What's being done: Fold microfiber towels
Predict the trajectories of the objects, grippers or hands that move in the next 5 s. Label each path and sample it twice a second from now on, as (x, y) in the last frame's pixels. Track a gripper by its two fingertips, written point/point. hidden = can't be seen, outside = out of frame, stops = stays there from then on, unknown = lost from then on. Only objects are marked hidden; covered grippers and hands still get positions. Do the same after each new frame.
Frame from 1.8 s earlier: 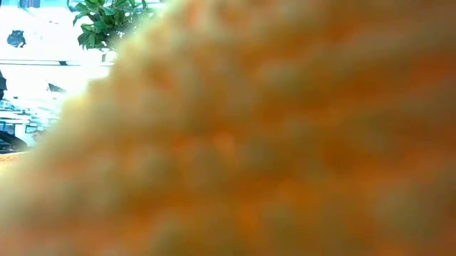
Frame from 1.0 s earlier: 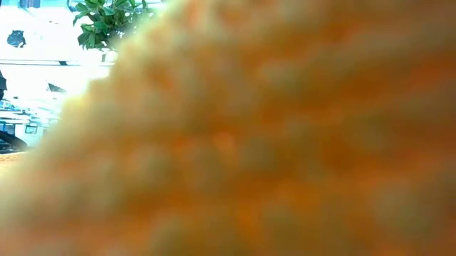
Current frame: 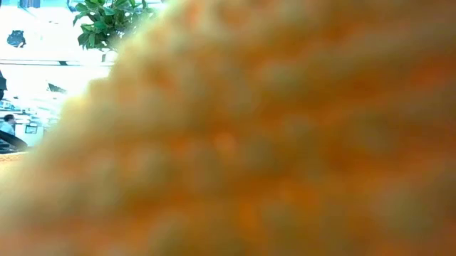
black robot gripper: outside outside outside outside (82, 156)/(103, 156) (77, 159)/(96, 159) (71, 162)/(89, 162) outside outside outside outside

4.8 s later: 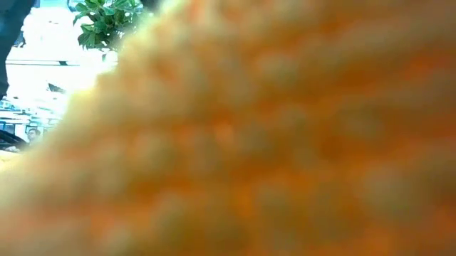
pale yellow-orange microfiber towel: (32, 160) (32, 161) (32, 162) (34, 161) (38, 159) (50, 153) (58, 149) stops
black robot gripper: outside outside (0, 96)/(3, 96) (6, 112)/(10, 112) (17, 138)/(22, 138) (38, 136)/(43, 136) (50, 128)/(55, 128) stops

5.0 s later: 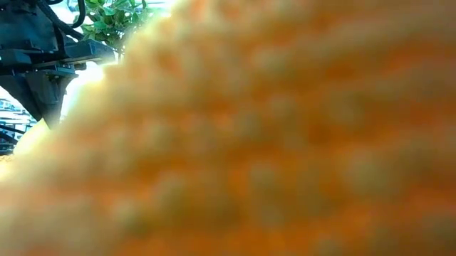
black robot gripper: (51, 130)/(55, 130) (60, 125)/(65, 125) (70, 121)/(75, 121) (85, 122)/(89, 122) (106, 131)/(110, 131) (127, 141)/(131, 141) (122, 147)/(127, 147) (118, 151)/(126, 151) (125, 139)/(139, 137) (137, 124)/(150, 120) (137, 122)/(150, 119)

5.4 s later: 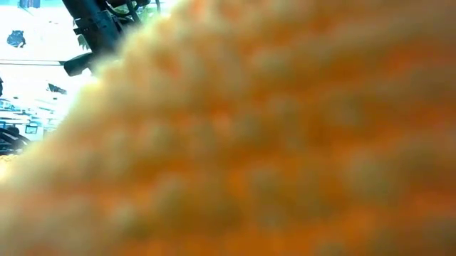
black robot gripper: (137, 122)/(150, 119) (136, 123)/(149, 119) (136, 124)/(148, 120) (122, 135)/(135, 132) (105, 150)/(118, 146) (89, 164)/(102, 161) outside outside outside outside outside

